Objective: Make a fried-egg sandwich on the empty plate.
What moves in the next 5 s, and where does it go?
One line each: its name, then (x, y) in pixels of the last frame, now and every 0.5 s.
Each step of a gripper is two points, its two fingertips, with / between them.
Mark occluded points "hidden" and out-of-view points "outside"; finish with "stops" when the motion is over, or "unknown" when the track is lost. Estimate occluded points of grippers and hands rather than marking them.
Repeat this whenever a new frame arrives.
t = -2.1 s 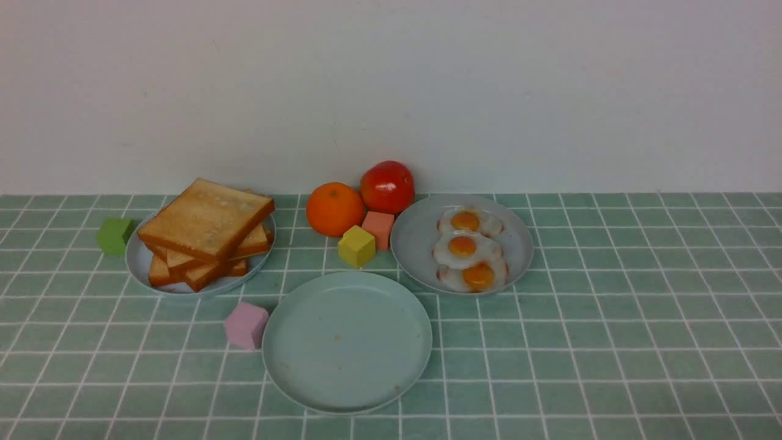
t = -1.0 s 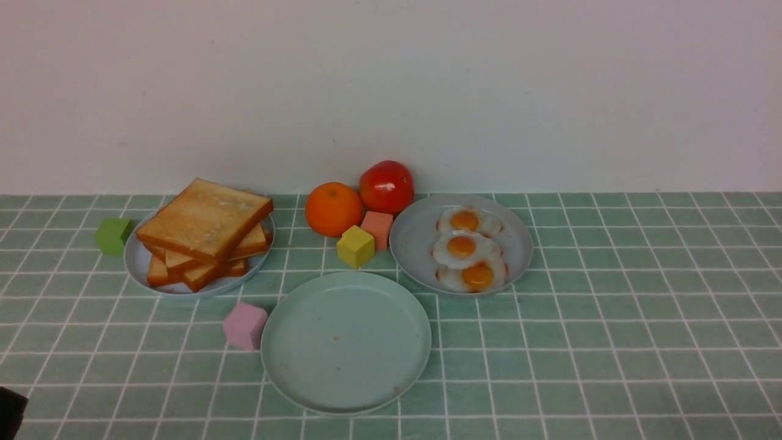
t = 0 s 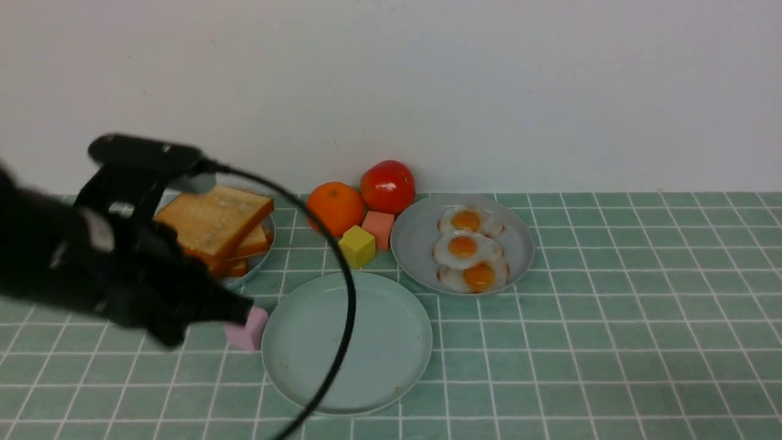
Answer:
toast slice: (205, 220) (205, 223) (223, 239) (269, 276) (314, 312) (343, 337) (349, 344) stops
robot's left gripper: (212, 314)/(212, 314) (201, 227)/(205, 228) (211, 227)/(243, 240) (216, 230)/(230, 236) (279, 213)/(287, 218) (365, 346)/(372, 354) (357, 332)/(388, 369) (325, 202)/(327, 203) (152, 327)/(152, 327) (153, 272)/(153, 272) (153, 271)/(153, 272)
robot's right gripper: outside outside outside outside outside outside outside (608, 299)/(643, 305) (507, 247)/(535, 253) (490, 230)/(512, 243) (481, 234)/(502, 247)

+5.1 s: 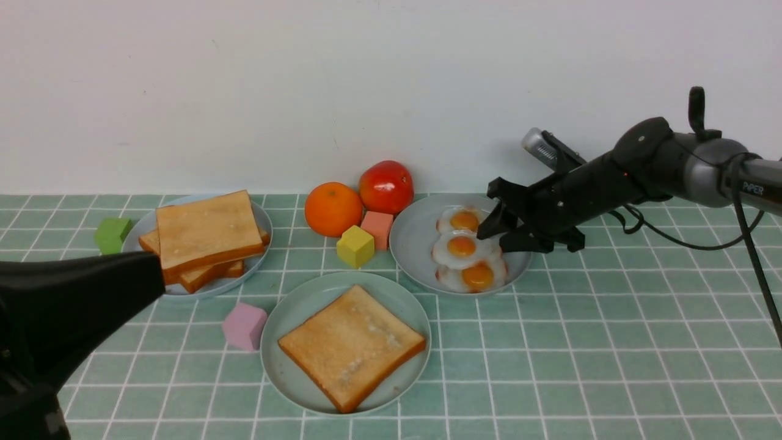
fried egg: (466, 249) (459, 252) (465, 241) (464, 234) (367, 293) (345, 322) (353, 332) stops
robot's left gripper: (153, 272)/(154, 272) (154, 272)/(154, 272) (153, 272)/(153, 272) (126, 300)/(127, 300) (103, 310)/(104, 311) (100, 308)/(103, 309) (100, 307)/(104, 310) (178, 343)/(180, 344) (207, 256)/(207, 256) (214, 228)/(230, 247) (224, 238)/(238, 260)
robot's right gripper: (479, 233)/(500, 246) (479, 242)/(490, 249) (483, 226)/(486, 228) (497, 174)/(500, 176) (376, 261)/(379, 262) (352, 297)/(355, 299) (380, 285)/(398, 292) (502, 238)/(510, 237) (716, 264)/(719, 263) (742, 326)/(745, 325) (726, 330)/(730, 328)

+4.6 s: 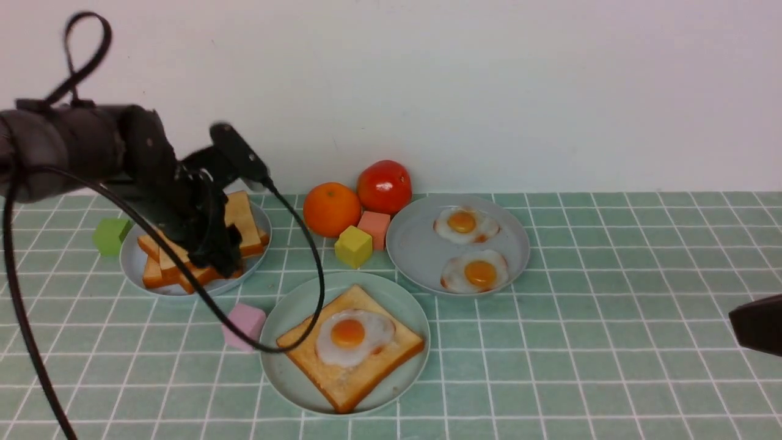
toast slice: (210, 233) (213, 227) (204, 217) (224, 240) (289, 304) (337, 337) (347, 339) stops
robot's left gripper: (216, 234)/(234, 258) (226, 238)/(237, 256) (230, 237)/(230, 238) (248, 225)/(249, 226) (353, 287)/(354, 287) (374, 335)/(375, 335) (379, 331)/(397, 351) (401, 283)/(420, 298) (188, 326)/(188, 326) outside outside
robot's right gripper: (740, 326)/(743, 325) (724, 331)/(728, 329) (720, 332)/(725, 330) (720, 333)/(726, 330) (720, 334)/(726, 330) (720, 337)/(728, 333) (720, 337)/(728, 333) (764, 319)/(772, 314) outside outside outside

